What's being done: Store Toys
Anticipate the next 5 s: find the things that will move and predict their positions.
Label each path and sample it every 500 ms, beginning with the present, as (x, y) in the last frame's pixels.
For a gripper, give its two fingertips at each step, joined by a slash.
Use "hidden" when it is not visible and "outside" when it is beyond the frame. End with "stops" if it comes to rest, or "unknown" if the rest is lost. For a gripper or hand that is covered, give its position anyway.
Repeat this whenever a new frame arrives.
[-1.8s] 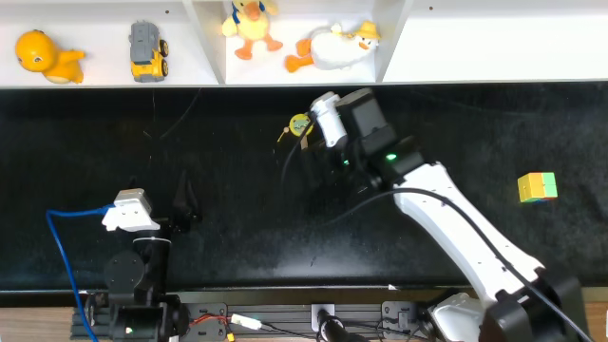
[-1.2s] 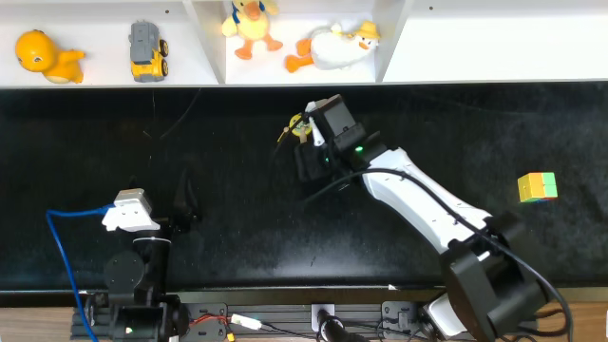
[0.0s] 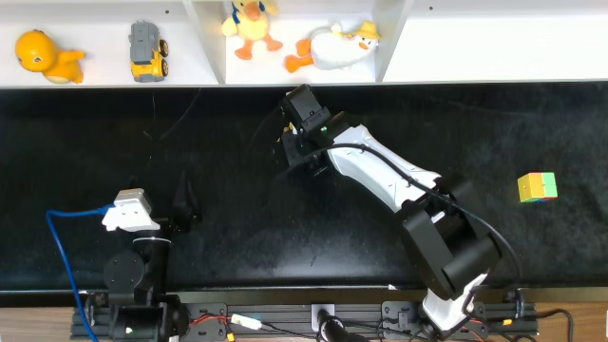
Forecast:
yellow rattle drum with wooden handle: (301, 128) (298, 129) (301, 132) (315, 129) (372, 140) (424, 117) (434, 92) (430, 65) (427, 47) (425, 42) (423, 41)
robot's right gripper: (292, 150)/(303, 146) (299, 151)/(301, 151) (304, 158)/(304, 158) (316, 155)/(316, 155) (367, 171)/(367, 171) (419, 140)/(419, 140) (434, 116)/(434, 116) (427, 87)/(427, 87) (425, 72)/(425, 72) (422, 59)/(422, 59) (410, 58)/(429, 57)

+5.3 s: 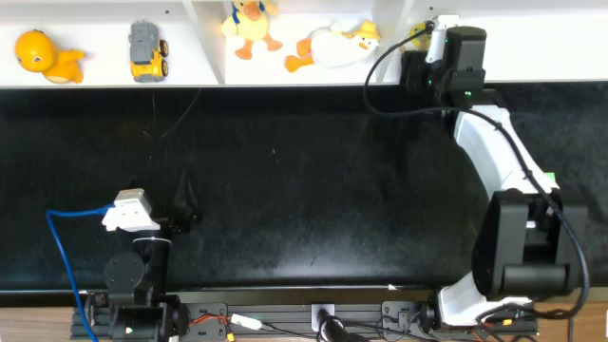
robot's right gripper: (404, 59)/(436, 58) (409, 87)/(455, 89) (402, 138)/(453, 146) (427, 144)/(478, 163) (470, 137)/(518, 164) (516, 156)/(560, 189) (536, 164)/(586, 188) (505, 173)/(549, 185) (511, 180)/(558, 191) (511, 182)/(555, 192) (517, 180)/(554, 188)

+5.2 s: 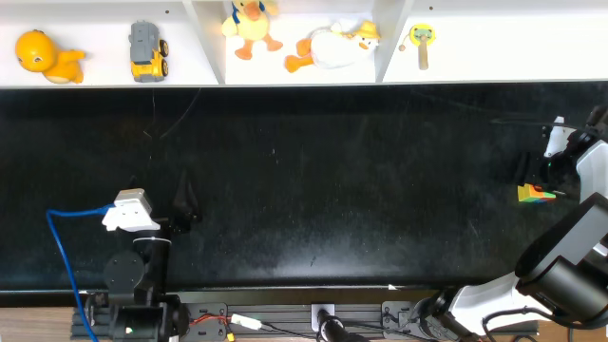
multicolored puzzle cube: (537, 187) (537, 187) (536, 187) (535, 187) (533, 188) (530, 189) (530, 189) (540, 173) (550, 135) (545, 98) (552, 75)
robot's right gripper: (518, 178)/(555, 187) (516, 176)/(552, 185) (513, 176)/(550, 184) (512, 176)/(544, 184) (516, 177)/(540, 183) (518, 177)/(537, 183) (518, 177)/(537, 183) (534, 157)/(553, 163) (539, 120)/(561, 125) (529, 87)/(553, 88) (538, 65)/(564, 65)

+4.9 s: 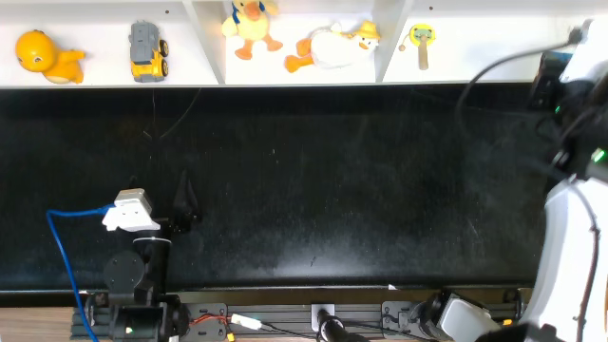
multicolored puzzle cube: (557, 71) (531, 89) (506, 76) (501, 54) (503, 48) stops
robot's right gripper: (544, 57)/(570, 57) (516, 75)/(541, 73) (494, 60)/(515, 57) (489, 43)/(509, 39) (492, 37)/(512, 34) (480, 38)/(526, 34) (477, 47)/(522, 47) (490, 74)/(544, 78) (461, 90)/(516, 87) (387, 69)/(434, 51) (405, 91)/(453, 79)

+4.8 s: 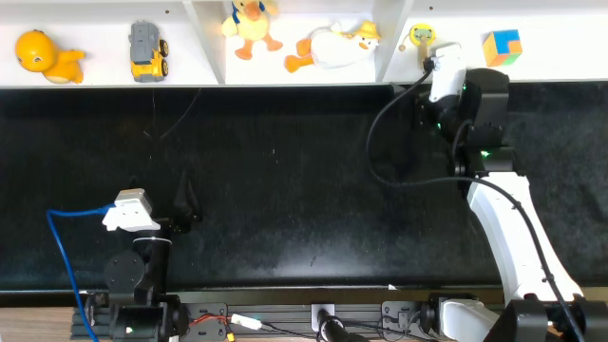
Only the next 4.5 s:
robot's right gripper: (394, 87)/(440, 73) (409, 86)/(458, 75) (419, 107)/(473, 97) (429, 155)/(484, 150) (426, 170)/(479, 168) stops

